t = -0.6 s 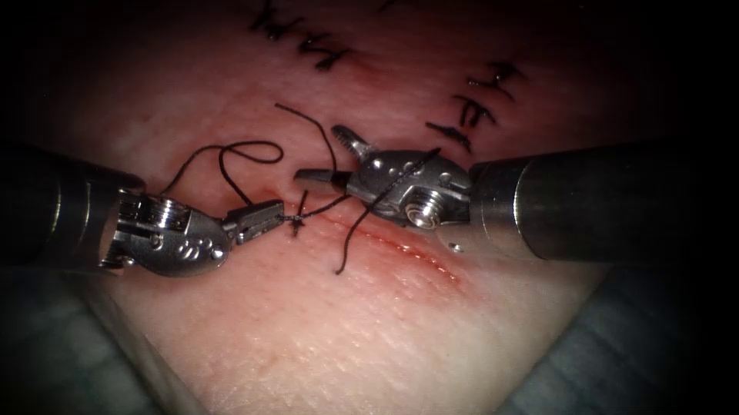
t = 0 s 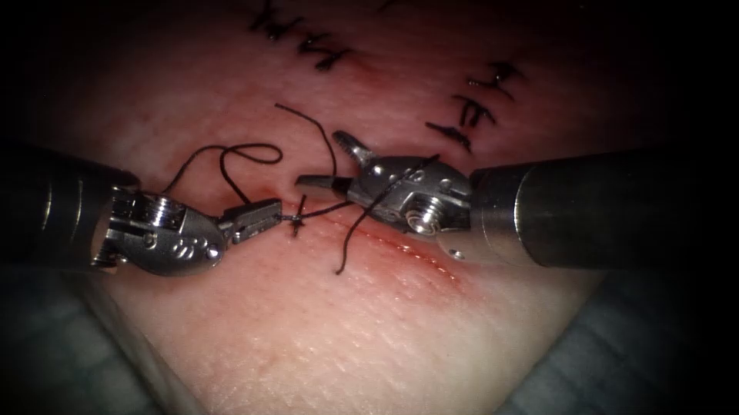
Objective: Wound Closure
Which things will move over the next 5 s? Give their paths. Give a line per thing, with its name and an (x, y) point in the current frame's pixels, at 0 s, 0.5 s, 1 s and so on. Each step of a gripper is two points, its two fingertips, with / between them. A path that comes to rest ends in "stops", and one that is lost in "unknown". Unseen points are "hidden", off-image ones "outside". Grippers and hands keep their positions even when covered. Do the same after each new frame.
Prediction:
black suture thread: (314, 184) (315, 184) (315, 184) (312, 184) (308, 186) (309, 187) (307, 183) (304, 176) (301, 170) (298, 165) (298, 164)
left gripper: (279, 204)/(282, 217) (299, 184)/(300, 197) (318, 164)/(319, 177) (324, 163)/(324, 175) (317, 186)/(315, 197) (312, 211)/(309, 221) (311, 216)/(309, 226) (313, 206)/(312, 217) (316, 197)/(315, 207) (322, 186)/(321, 197) (319, 184)/(318, 196)
right gripper: (297, 181)/(336, 134) (284, 200)/(309, 167) (271, 218)/(283, 200) (263, 236)/(266, 227) (266, 220)/(270, 211) (282, 191)/(286, 181) (290, 177)/(301, 158) (290, 168)/(313, 134) (291, 160)/(324, 111) (285, 152)/(318, 101) (292, 133)/(307, 113)

